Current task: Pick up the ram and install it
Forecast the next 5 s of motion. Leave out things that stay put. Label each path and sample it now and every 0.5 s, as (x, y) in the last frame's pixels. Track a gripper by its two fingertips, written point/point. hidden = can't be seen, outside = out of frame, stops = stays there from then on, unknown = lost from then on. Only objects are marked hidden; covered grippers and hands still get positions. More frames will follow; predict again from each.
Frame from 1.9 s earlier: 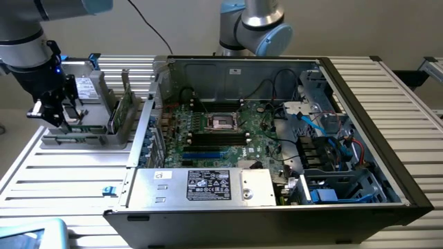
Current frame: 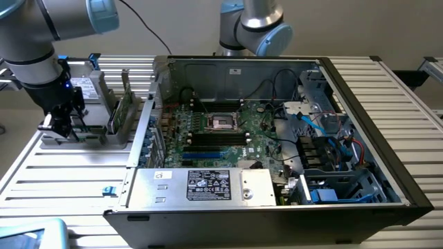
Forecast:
gripper: (81, 128)/(74, 140) (82, 130)/(75, 142) (83, 131)/(76, 143) (83, 131)/(76, 143) (83, 131)/(76, 143) (83, 132)/(76, 144) (83, 132)/(76, 144) (83, 132)/(76, 144) (82, 135)/(78, 142) stops

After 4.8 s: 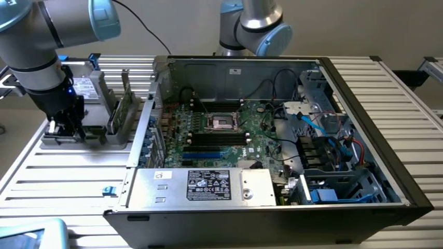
green RAM stick: (73, 139) (72, 137) (70, 134) (68, 131) (63, 127) (59, 121) (55, 115) (51, 110) (50, 105) (49, 99) (48, 93)
gripper: (80, 138)/(80, 138) (80, 138)/(80, 138) (79, 135)/(78, 136) (75, 130)/(75, 131) (72, 126)/(71, 127) (68, 120)/(67, 121) (64, 114)/(63, 115) (60, 108)/(59, 109) (60, 103)/(60, 104) (62, 99)/(62, 100) (60, 91)/(60, 92)

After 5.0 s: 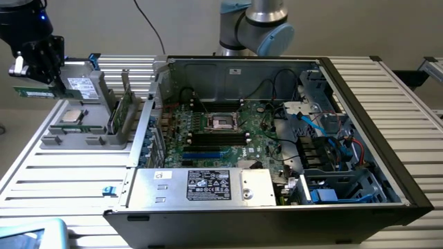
green RAM stick: (48, 93) (45, 88) (44, 86) (45, 86) (49, 85) (55, 83) (62, 80) (70, 79) (78, 78) (87, 77) (95, 76)
gripper: (60, 91)/(60, 92) (56, 84)/(55, 85) (56, 84)/(55, 85) (56, 84)/(56, 85) (61, 83)/(60, 84) (68, 80)/(67, 81) (74, 78)/(74, 79) (80, 75)/(79, 76) (88, 74)/(88, 75) (97, 73)/(97, 74) (107, 73)/(106, 74)

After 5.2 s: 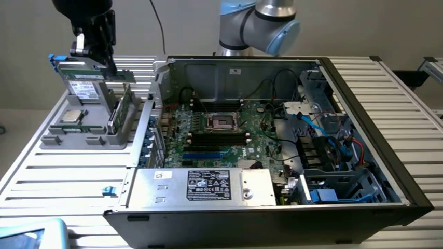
green RAM stick: (98, 75) (107, 76) (117, 76) (126, 76) (135, 76) (145, 77) (155, 78) (165, 79) (176, 80) (188, 80) (199, 80)
gripper: (111, 73)/(110, 74) (121, 73)/(121, 74) (131, 73)/(130, 74) (140, 74)/(140, 75) (148, 74)/(148, 75) (156, 74)/(156, 75) (167, 75)/(167, 76) (177, 76)/(177, 77) (188, 76)/(188, 78) (200, 77)/(200, 78) (212, 77)/(212, 78)

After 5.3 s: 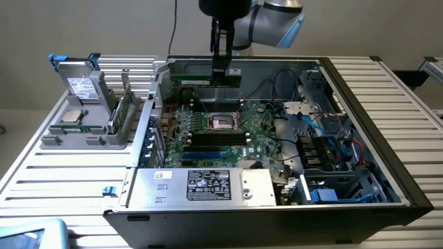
green RAM stick: (206, 81) (208, 79) (211, 77) (214, 76) (217, 74) (217, 74) (217, 74) (217, 74) (217, 74) (217, 76) (216, 79)
gripper: (218, 78)/(218, 79) (223, 77)/(223, 78) (225, 75)/(225, 75) (228, 72)/(228, 73) (228, 71)/(228, 72) (228, 71)/(228, 71) (228, 71)/(228, 71) (228, 71)/(228, 71) (228, 71)/(228, 71) (228, 72)/(228, 72) (228, 75)/(228, 76)

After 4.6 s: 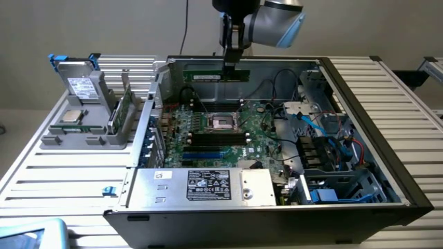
green RAM stick: (217, 76) (216, 80) (216, 83) (216, 86) (216, 89) (216, 92) (216, 95) (217, 99) (217, 102) (218, 106) (218, 109)
gripper: (228, 72)/(228, 73) (228, 76)/(228, 77) (228, 79)/(228, 80) (228, 82)/(228, 83) (228, 86)/(228, 87) (228, 89)/(228, 90) (228, 93)/(228, 93) (228, 96)/(228, 97) (228, 99)/(228, 100) (229, 103)/(229, 104) (229, 107)/(229, 108)

